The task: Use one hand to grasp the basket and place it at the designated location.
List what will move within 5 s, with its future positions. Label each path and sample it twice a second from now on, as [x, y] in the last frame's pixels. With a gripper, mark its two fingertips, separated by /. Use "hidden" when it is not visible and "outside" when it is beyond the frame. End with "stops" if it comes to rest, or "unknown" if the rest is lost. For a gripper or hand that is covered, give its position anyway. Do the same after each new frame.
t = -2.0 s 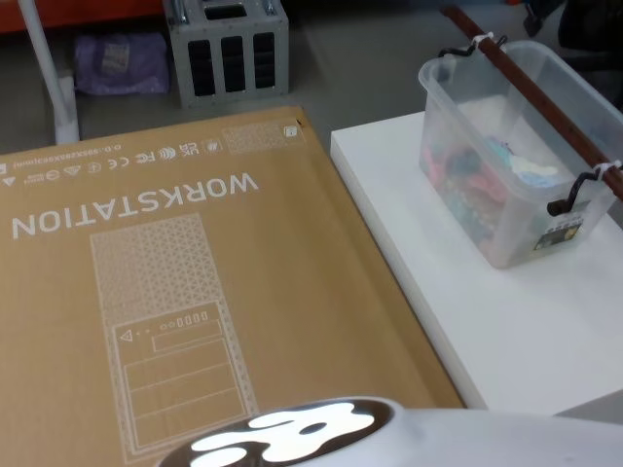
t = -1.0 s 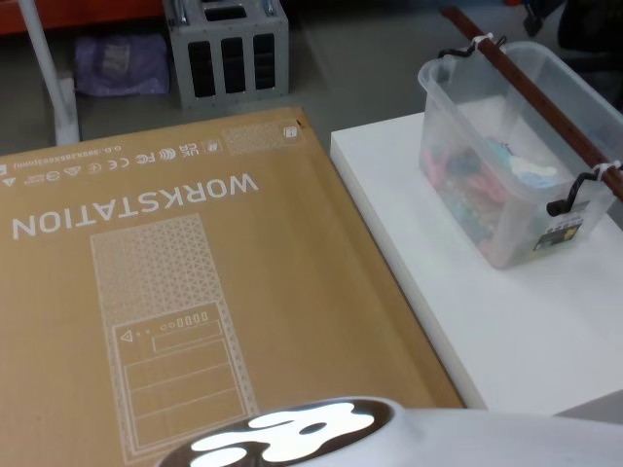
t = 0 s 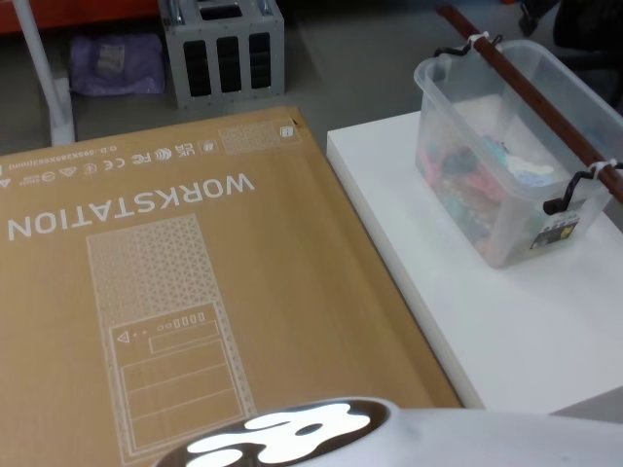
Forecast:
clear plastic basket with wooden handle: [518, 155] [518, 155] [518, 155] [518, 155] [518, 155] [518, 155] [518, 155] [518, 154] [516, 153] [514, 133] [512, 108]
black two-finger gripper: [527, 32]/[580, 21] [518, 54]/[573, 44] [514, 76]/[569, 65] [512, 98]/[567, 88] [510, 113]/[564, 102] [508, 124]/[560, 113] [510, 125]/[557, 114] [520, 121]/[547, 110] [523, 117]/[541, 108] [524, 95]/[540, 86] [524, 68]/[540, 60]

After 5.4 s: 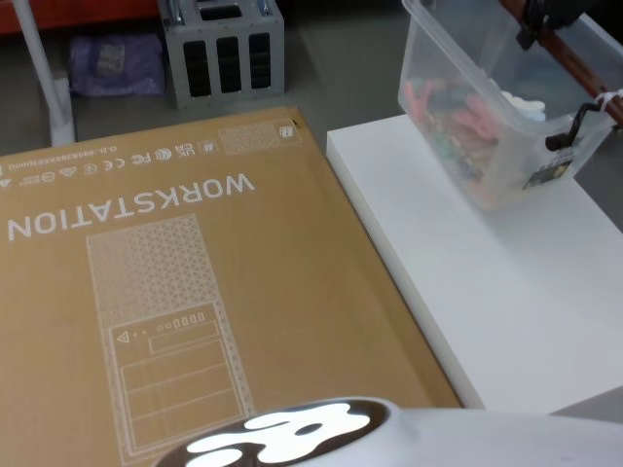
clear plastic basket with wooden handle: [510, 88] [495, 71] [472, 58] [434, 60] [390, 73] [361, 94] [344, 108] [319, 132] [298, 157] [274, 183] [248, 216]
black two-finger gripper: [524, 46]/[540, 38] [510, 25]/[526, 17] [483, 10]/[497, 3] [439, 11]/[452, 3] [399, 27]/[409, 15] [371, 53]/[378, 39] [354, 73]/[360, 58] [329, 100]/[333, 85] [309, 125]/[311, 108] [286, 152]/[288, 134] [261, 184]/[263, 165]

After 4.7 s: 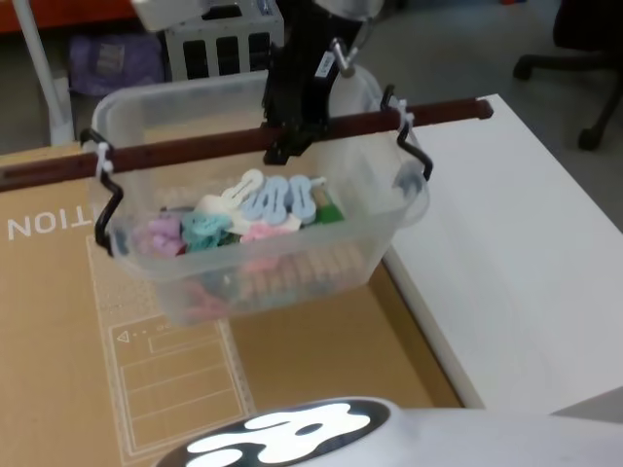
clear plastic basket with wooden handle: [263, 195] [247, 221] [245, 232] [239, 243] [242, 256] [247, 267] [252, 275] [255, 277] stops
black two-finger gripper: [275, 162]/[277, 145] [258, 191]/[260, 172] [252, 208]/[254, 191] [247, 223]/[248, 204] [249, 236]/[250, 218] [254, 251]/[254, 233] [261, 261]/[260, 242] [266, 265]/[262, 240] [272, 269]/[260, 218] [270, 252]/[256, 188] [265, 228]/[255, 164]

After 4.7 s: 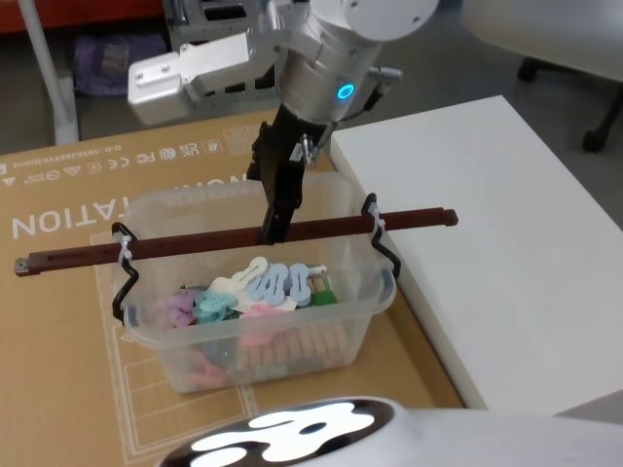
black two-finger gripper: [271, 242]/[255, 179] [261, 218]/[255, 154] [261, 216]/[254, 152] [262, 223]/[253, 159] [267, 250]/[254, 186] [268, 265]/[254, 202] [267, 272]/[254, 209] [271, 276]/[256, 214] [270, 270]/[258, 220] [266, 253]/[261, 234] [263, 244]/[261, 227]

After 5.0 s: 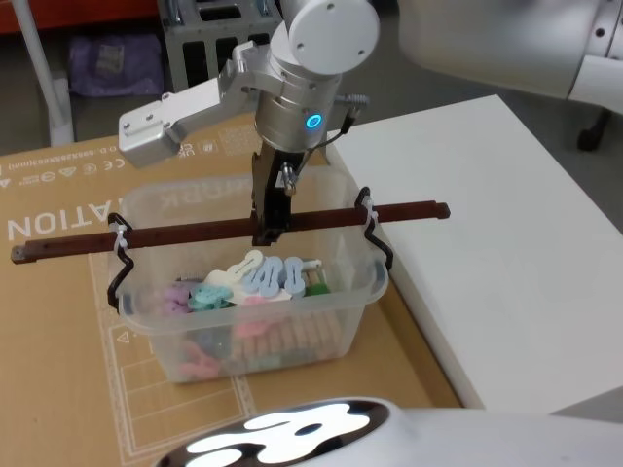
clear plastic basket with wooden handle: [252, 270] [249, 258] [249, 217] [259, 179] [300, 131] [328, 102] [366, 79] [408, 58] [461, 49] [487, 55] [513, 60]
black two-finger gripper: [263, 244]/[261, 227] [260, 233]/[260, 215] [261, 190]/[263, 174] [271, 149]/[274, 133] [309, 94]/[315, 81] [337, 60]/[346, 47] [370, 30]/[381, 21] [397, 6]/[410, 0] outside outside [515, 10]/[531, 2]

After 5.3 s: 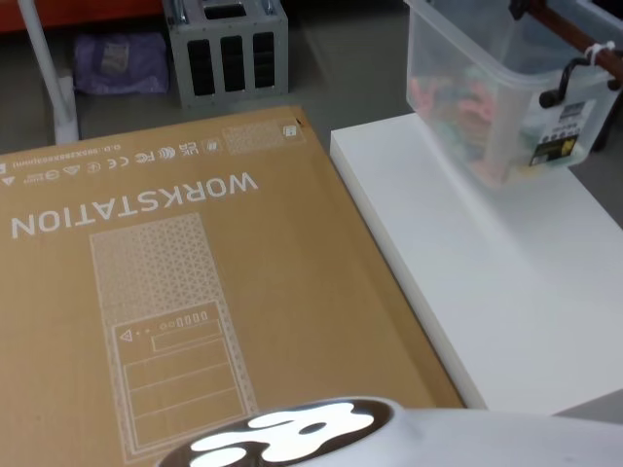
clear plastic basket with wooden handle: [516, 68] [515, 90] [514, 111] [513, 128] [512, 145] [510, 152] [504, 155] [497, 158] stops
black two-finger gripper: [516, 17]/[531, 9] [515, 39]/[531, 31] [513, 60]/[530, 52] [513, 77]/[530, 69] [513, 94]/[530, 85] [513, 104]/[530, 95] [509, 111]/[526, 102] [501, 114]/[523, 103] [489, 109]/[531, 97] [488, 90]/[537, 76] [492, 71]/[541, 59]

